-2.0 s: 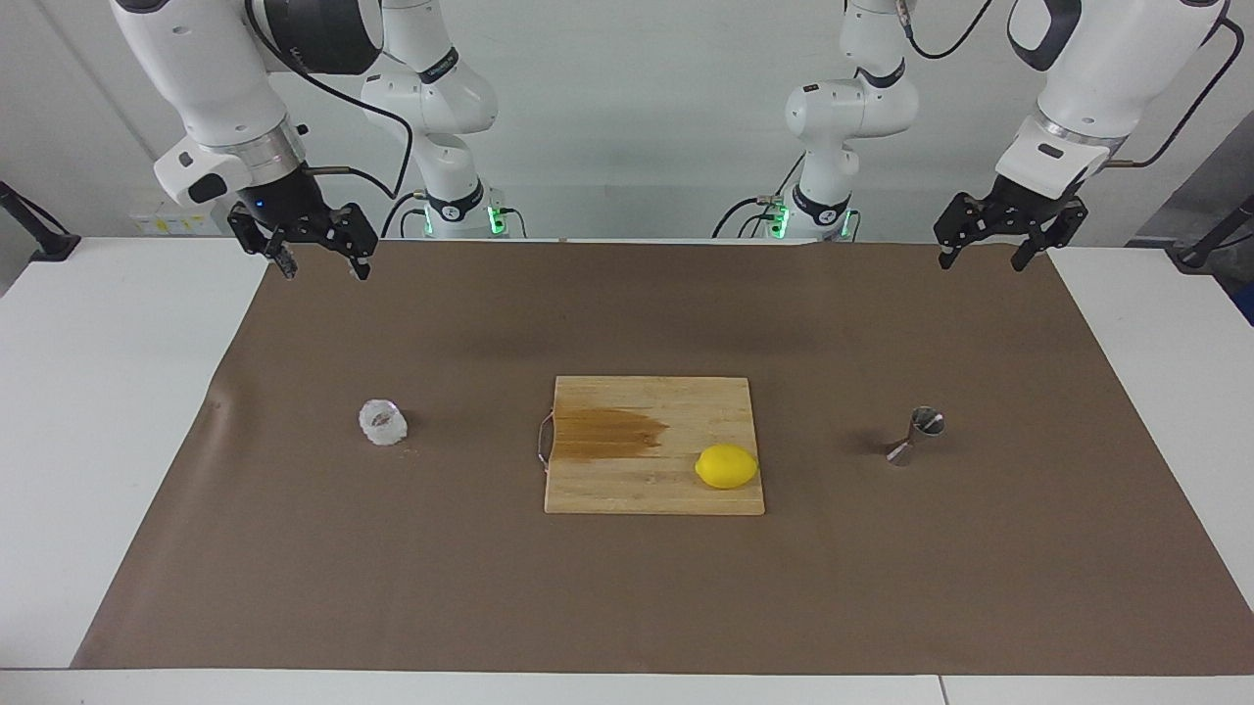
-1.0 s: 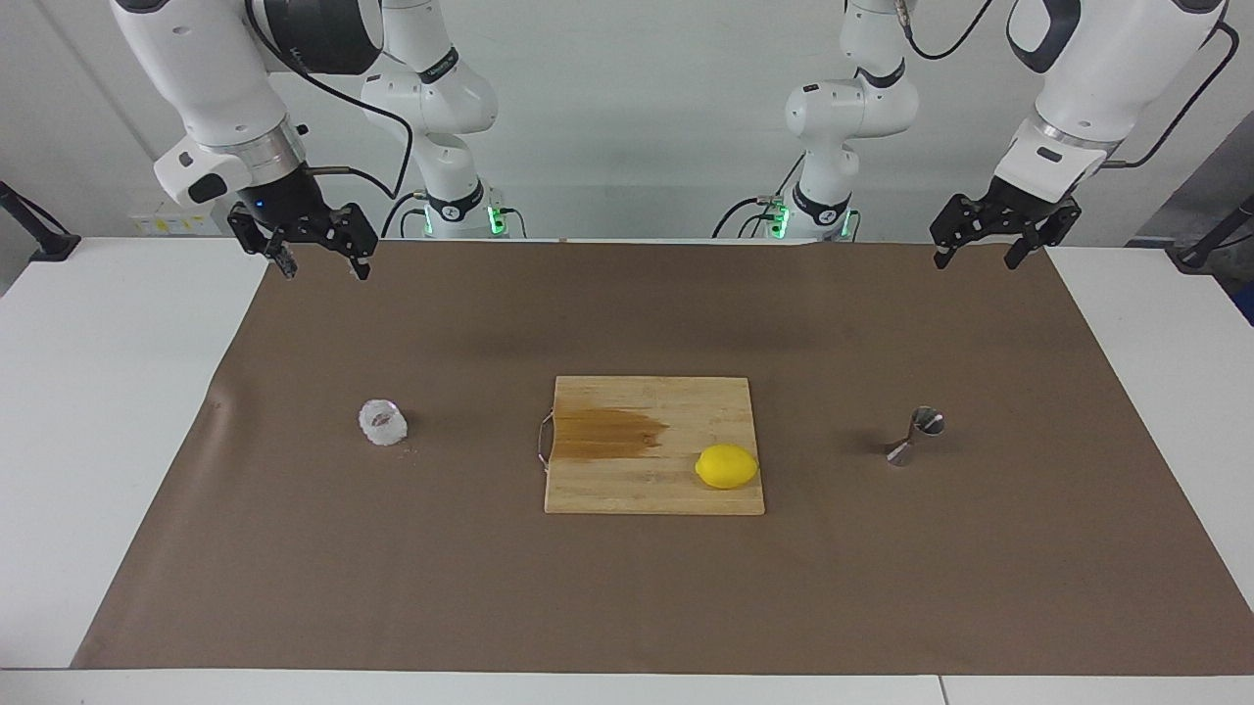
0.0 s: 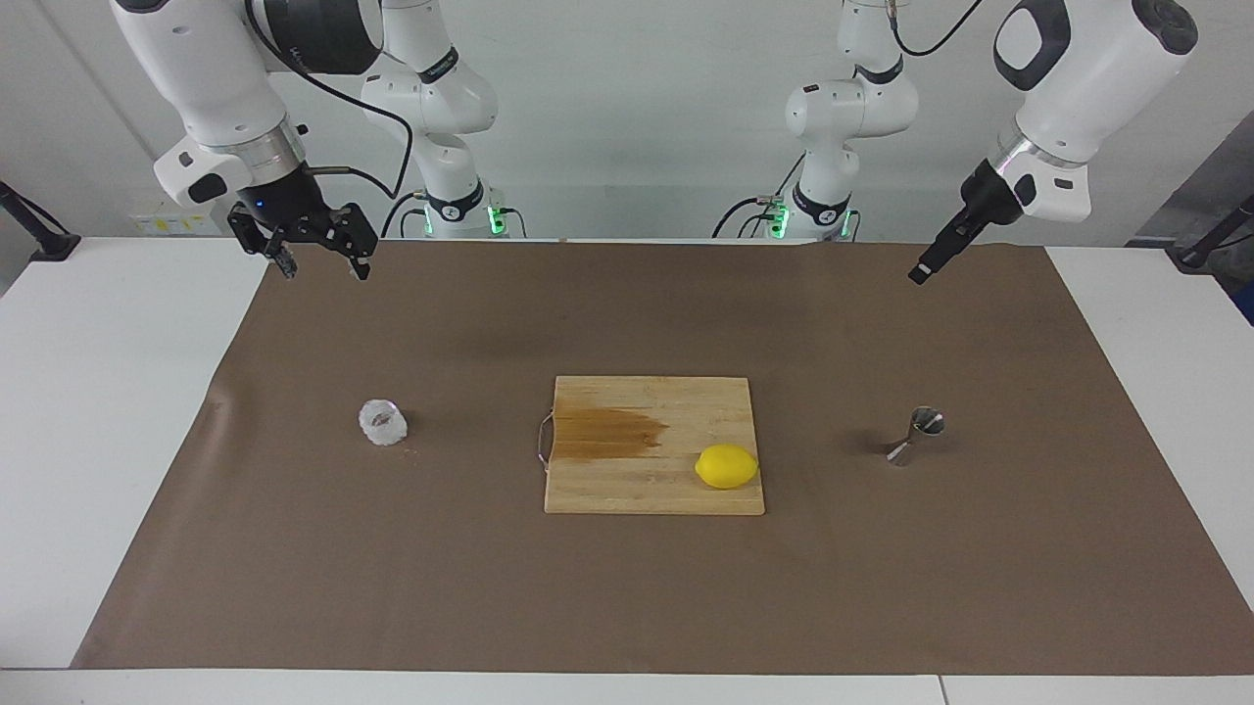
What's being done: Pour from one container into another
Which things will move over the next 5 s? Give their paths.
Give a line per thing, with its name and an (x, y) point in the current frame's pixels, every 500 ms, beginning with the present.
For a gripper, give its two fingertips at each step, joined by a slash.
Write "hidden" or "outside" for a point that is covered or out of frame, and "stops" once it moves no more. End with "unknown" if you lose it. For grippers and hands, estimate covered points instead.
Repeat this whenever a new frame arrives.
robot's left gripper: (919, 278)/(946, 250) (943, 301)/(934, 262) (958, 334)/(917, 293) (968, 354)/(915, 317) (962, 371)/(907, 337) (964, 398)/(909, 369) (963, 411)/(906, 386) (959, 428)/(903, 404) (964, 437)/(908, 413) (964, 439)/(907, 417) (947, 442)/(900, 423)

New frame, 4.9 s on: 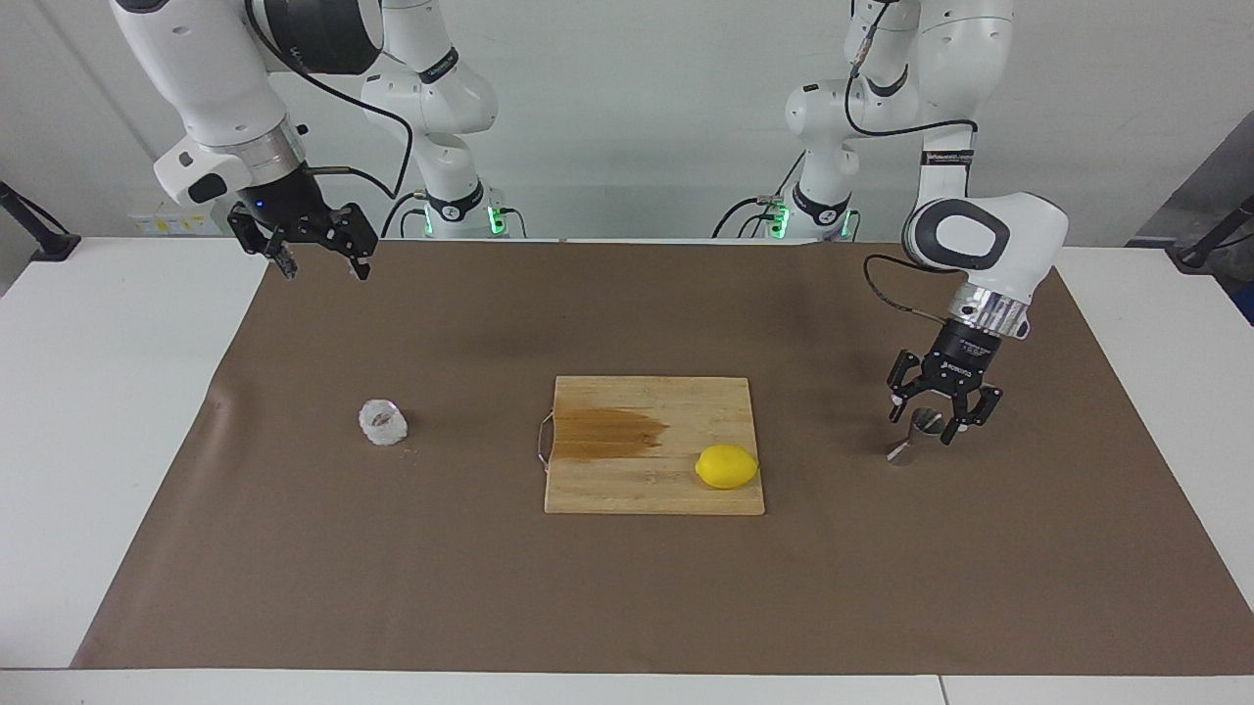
metal jigger: (913, 437) (913, 437) (913, 437) (913, 437) (913, 437) (914, 437) (917, 439) (916, 439) (904, 437) (842, 425) (759, 400)
robot's left gripper: (948, 442)/(899, 422) (952, 443)/(904, 423) (950, 442)/(902, 423) (950, 442)/(903, 422) (956, 440)/(910, 421) (952, 441)/(907, 422) (943, 440)/(913, 428) (943, 441)/(914, 428) (937, 440)/(907, 427) (868, 432)/(838, 414) (778, 403)/(751, 381)

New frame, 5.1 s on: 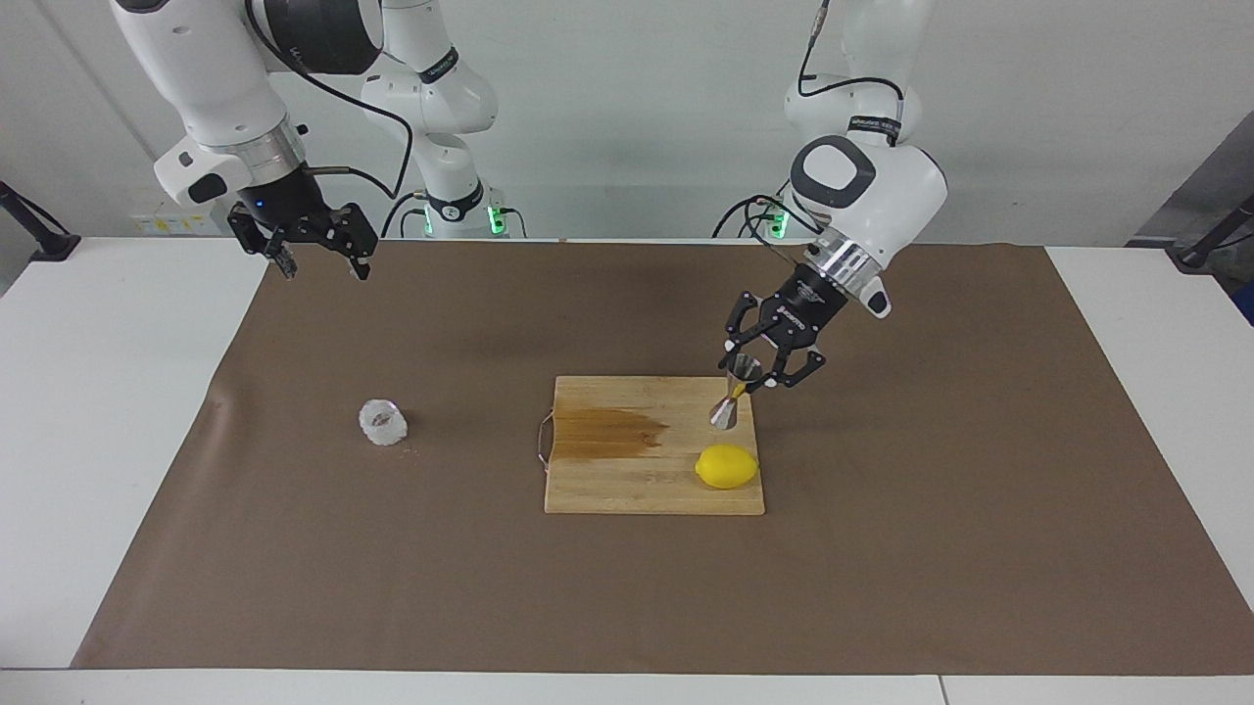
metal jigger: (735, 392) (688, 381) (657, 397) (631, 412) (615, 408) stops
robot's left gripper: (749, 393)/(724, 369) (694, 376)/(670, 353) (666, 401)/(645, 377) (632, 415)/(613, 393) (616, 410)/(599, 387) (610, 407)/(594, 384) (616, 411)/(592, 377) (620, 408)/(590, 365) (633, 396)/(605, 349) (666, 386)/(650, 342) (681, 384)/(689, 347)
robot's right gripper: (295, 272)/(362, 274) (295, 272)/(362, 274) (295, 272)/(362, 274) (295, 272)/(362, 274) (295, 272)/(362, 274) (295, 272)/(362, 274) (295, 272)/(362, 274) (295, 272)/(362, 274) (295, 272)/(362, 274) (296, 271)/(365, 271) (294, 299)/(361, 270)

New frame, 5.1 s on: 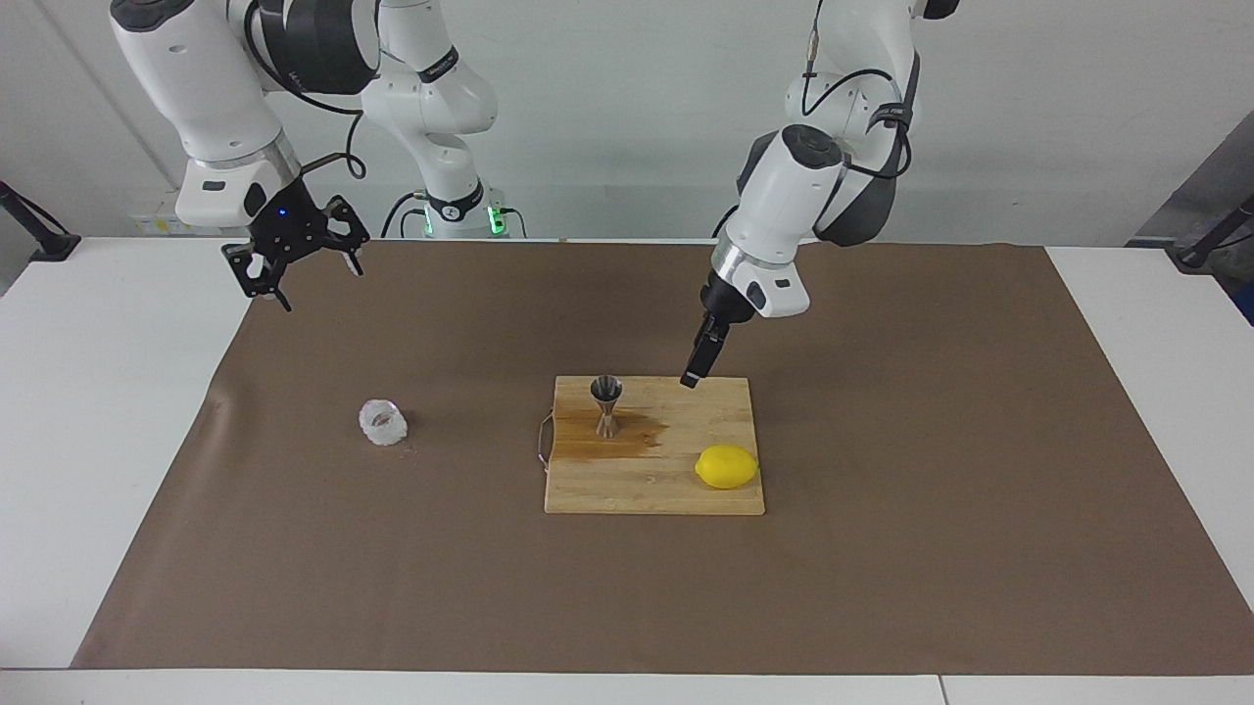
small clear glass cup: (382, 421) (382, 421) (382, 421) (382, 421) (382, 421) (382, 421) (384, 421) (388, 420) (413, 410) (473, 384) (521, 368)
robot's left gripper: (689, 383)/(700, 347) (780, 364)/(810, 337) (871, 336)/(919, 323) (934, 295)/(995, 288) (948, 257)/(1014, 253) (942, 249)/(1008, 246) stops
robot's right gripper: (290, 305)/(355, 272) (287, 346)/(324, 298) (308, 416)/(328, 367) (354, 443)/(371, 393) (372, 446)/(385, 398) (384, 450)/(395, 402) (390, 448)/(400, 406) (393, 443)/(400, 417) (427, 436)/(434, 408) (479, 409)/(487, 380) (522, 394)/(528, 366)

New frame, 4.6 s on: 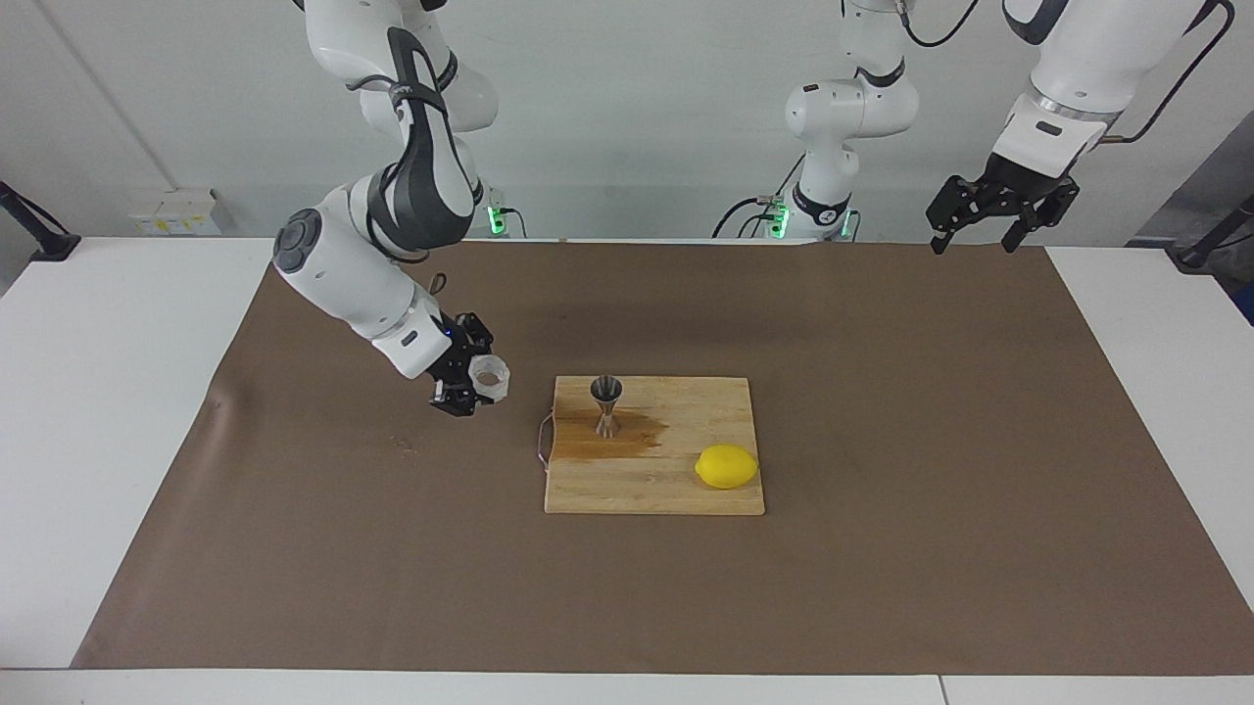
small clear glass cup: (488, 378) (533, 365) (561, 364) (566, 379) (575, 387) stops
robot's right gripper: (489, 404)/(497, 375) (535, 390)/(541, 362) (552, 392)/(556, 366) (568, 409)/(568, 385) (572, 416)/(568, 394) stops

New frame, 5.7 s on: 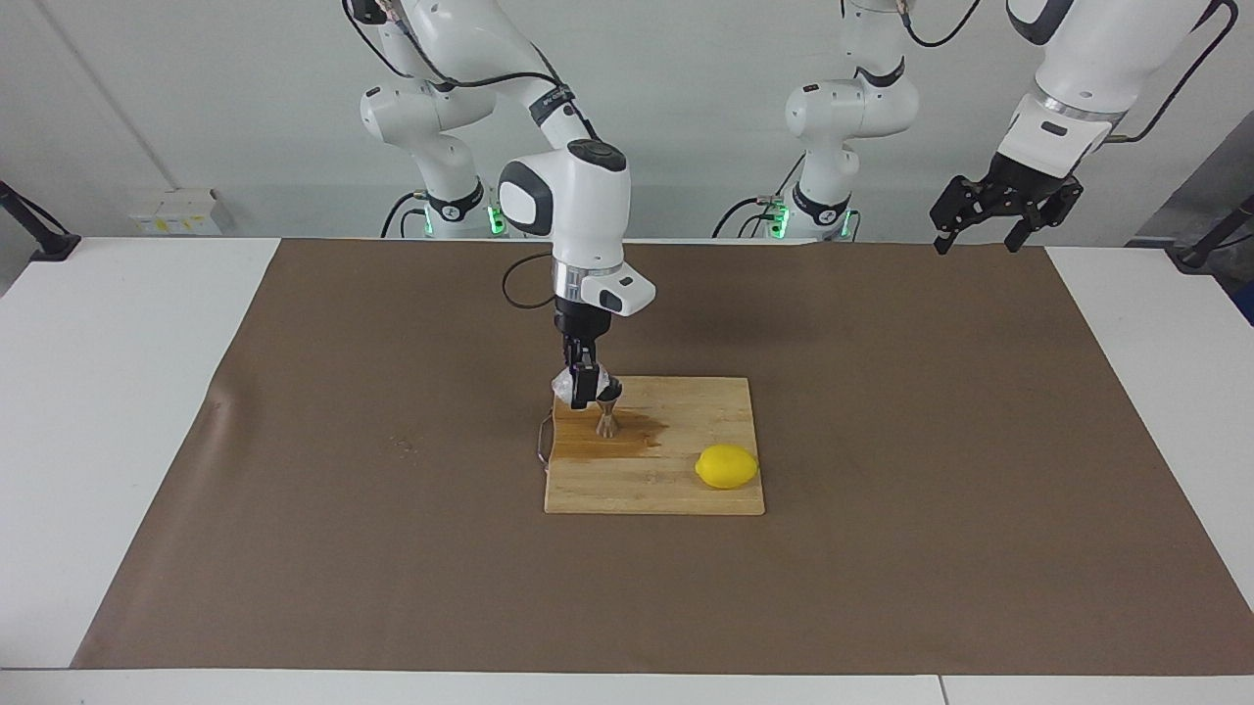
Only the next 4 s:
small clear glass cup: (578, 386) (567, 385) (501, 399) (411, 410) (404, 416) stops
robot's right gripper: (578, 410)/(574, 390) (567, 411)/(568, 389) (494, 432)/(501, 406) (415, 436)/(428, 410) (409, 438)/(420, 413) (400, 452)/(418, 415) (392, 422)/(418, 374) (360, 365)/(403, 324) (333, 284)/(393, 268)

